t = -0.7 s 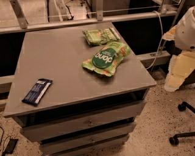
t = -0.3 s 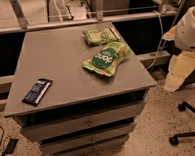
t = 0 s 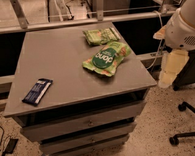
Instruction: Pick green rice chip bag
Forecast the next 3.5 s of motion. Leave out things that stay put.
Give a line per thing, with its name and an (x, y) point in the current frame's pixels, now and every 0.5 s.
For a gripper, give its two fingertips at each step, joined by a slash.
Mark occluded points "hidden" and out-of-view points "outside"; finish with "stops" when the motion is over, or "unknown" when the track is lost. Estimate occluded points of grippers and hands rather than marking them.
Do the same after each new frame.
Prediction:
green rice chip bag: (107, 58) (107, 58) (107, 58) (106, 58) (106, 58) (105, 57) (105, 56) (104, 55)
robot gripper with yellow fingers: (154, 37)/(163, 86) (133, 29)/(146, 73) (113, 30)/(131, 67) (99, 36)/(119, 66) (96, 45)/(114, 69) (97, 48)/(111, 67) (97, 50)/(108, 65) (98, 51)/(107, 63)

